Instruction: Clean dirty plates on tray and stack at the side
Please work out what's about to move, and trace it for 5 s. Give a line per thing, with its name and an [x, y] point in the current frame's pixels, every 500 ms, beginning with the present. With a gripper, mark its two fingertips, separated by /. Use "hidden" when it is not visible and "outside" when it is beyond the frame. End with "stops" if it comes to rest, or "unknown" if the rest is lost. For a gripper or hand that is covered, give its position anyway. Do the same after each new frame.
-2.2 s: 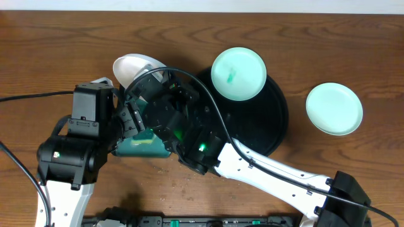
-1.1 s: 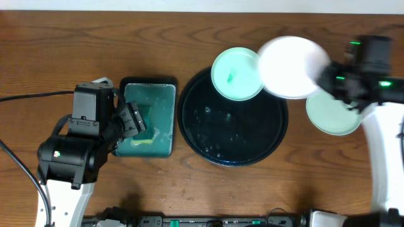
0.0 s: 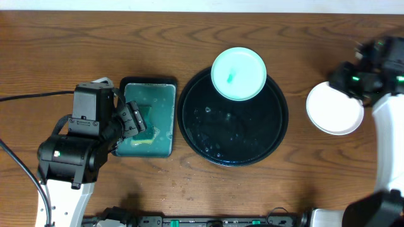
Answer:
mint green plate: [239, 74] [239, 74] [236, 78] [232, 87] [232, 95] [231, 109] [230, 122] stops
green and yellow sponge: [143, 125] [143, 125] [143, 125] [143, 125] [143, 125] [143, 125] [143, 125] [143, 125] [142, 127] [146, 128] [170, 115]
robot's left gripper: [110, 121]/[138, 111] [110, 121]/[138, 111] [110, 121]/[138, 111] [110, 121]/[138, 111] [110, 121]/[138, 111] [110, 121]/[138, 111] [111, 124]/[139, 115] [127, 130]/[147, 125] [136, 127]/[141, 126] [137, 126]/[138, 125] [157, 114]/[158, 114]
robot's right gripper: [321, 72]/[332, 77] [264, 72]/[278, 71] [264, 80]/[264, 80] [265, 72]/[276, 72] [256, 88]/[256, 88] [259, 108]/[259, 108] [257, 120]/[263, 120] [260, 111]/[265, 110] [258, 125]/[261, 125] [259, 112]/[264, 112] [253, 118]/[258, 118]

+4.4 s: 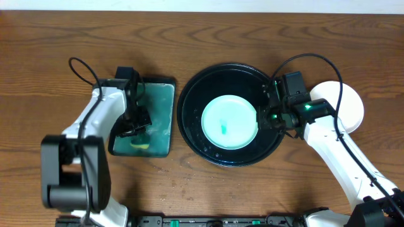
green and yellow sponge: [140, 131] [164, 119] [190, 107] [218, 109] [218, 112] [229, 119] [222, 131] [211, 116] [212, 114] [212, 111] [202, 112]
robot's left gripper: [138, 132]/[139, 132] [148, 114]/[150, 114] [188, 107]/[189, 107] [225, 114]/[227, 114] [201, 119]/[202, 119] [232, 123]/[233, 123] [219, 136]/[221, 136] [197, 119]/[198, 119] [239, 122]/[240, 122] [221, 124]/[222, 124] [196, 116]/[197, 116]
robot's right gripper: [258, 118]/[261, 118] [254, 115]/[260, 115] [253, 122]/[253, 122] [252, 125]/[252, 125] [250, 127]/[250, 127] stops

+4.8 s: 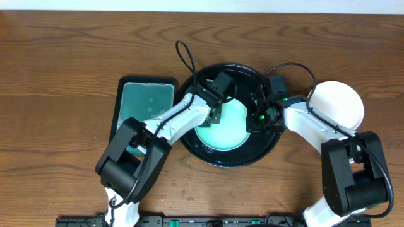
mint green plate: [223, 124] [223, 124] [224, 125] [225, 126] [182, 112] [140, 98] [134, 86] [135, 82] [136, 81] [136, 82] [209, 66]
green and yellow sponge: [212, 110] [187, 117] [163, 124] [138, 131] stops
robot's left gripper: [200, 113]/[201, 113] [173, 100]/[175, 99] [134, 121]/[136, 120] [121, 120]/[142, 112] [105, 137]/[130, 128] [100, 145]/[130, 134] stops
robot's right gripper: [248, 128]/[248, 128] [248, 128]/[248, 128] [245, 126]/[248, 126] [251, 123]/[251, 123] [209, 73]/[209, 73] [166, 82]/[166, 82] [165, 71]/[165, 71] [167, 70]/[167, 70] [168, 70]/[168, 70] [170, 70]/[170, 70] [247, 67]/[247, 67]

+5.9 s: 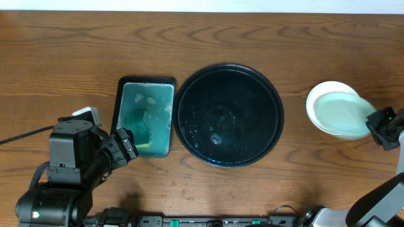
mint green plate: [345, 115] [344, 118] [343, 118] [334, 105] [331, 102] stops
robot's left gripper: [100, 145]/[130, 133] [100, 145]/[130, 133] [100, 145]/[130, 133] [100, 145]/[130, 133] [100, 145]/[130, 133] [100, 145]/[130, 133] [100, 145]/[130, 133] [100, 145]/[130, 133] [100, 145]/[130, 133] [100, 145]/[130, 133] [91, 123]/[121, 112]
robot's right gripper: [371, 125]/[374, 131] [335, 94]/[339, 96] [371, 138]/[371, 138] [355, 131]/[355, 131] [333, 98]/[335, 99] [253, 126]/[278, 109] [265, 117]/[298, 99] [268, 145]/[300, 131] [268, 139]/[299, 126] stops

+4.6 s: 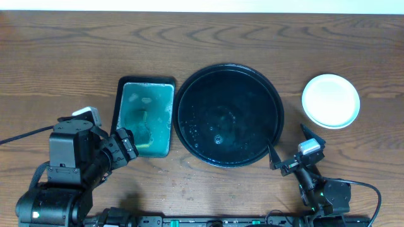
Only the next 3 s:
robot's left gripper: [100, 145]/[130, 133] [91, 119]/[121, 110] [110, 129]/[134, 125] [113, 132]/[137, 127] stops

